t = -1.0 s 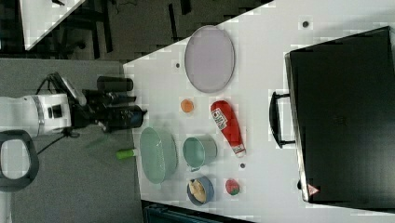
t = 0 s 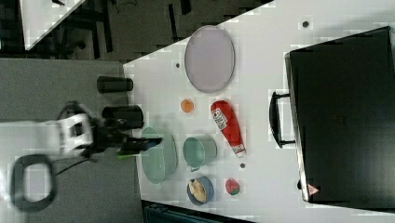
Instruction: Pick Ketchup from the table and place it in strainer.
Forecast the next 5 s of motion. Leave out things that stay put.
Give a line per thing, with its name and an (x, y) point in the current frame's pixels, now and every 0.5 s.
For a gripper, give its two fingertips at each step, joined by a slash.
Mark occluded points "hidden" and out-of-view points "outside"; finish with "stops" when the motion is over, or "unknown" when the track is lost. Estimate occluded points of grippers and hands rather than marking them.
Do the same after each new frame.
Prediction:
red ketchup bottle: (228, 126) (228, 126) (228, 126) (226, 126) (222, 127) (219, 127) (199, 129) (155, 131) (138, 141) (137, 151) (142, 151)
black robot gripper: (162, 140)/(144, 124) (206, 135)/(193, 133) (216, 125)/(200, 129) (223, 121)/(205, 127) (225, 124)/(209, 129) (228, 128)/(213, 131) (212, 132)/(199, 134) (169, 135)/(156, 139) (150, 145)/(139, 148) (148, 157)/(138, 158) (152, 158)/(142, 159)

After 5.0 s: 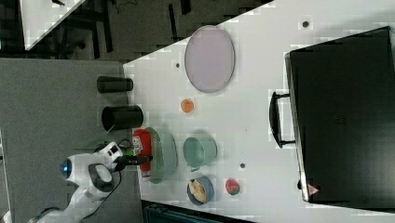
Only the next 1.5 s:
red ketchup bottle: (143, 151) (152, 153) (159, 155) (159, 155)
black robot gripper: (152, 158)/(143, 159) (151, 155)/(139, 153) (145, 150)/(132, 145) (125, 142)/(112, 129)

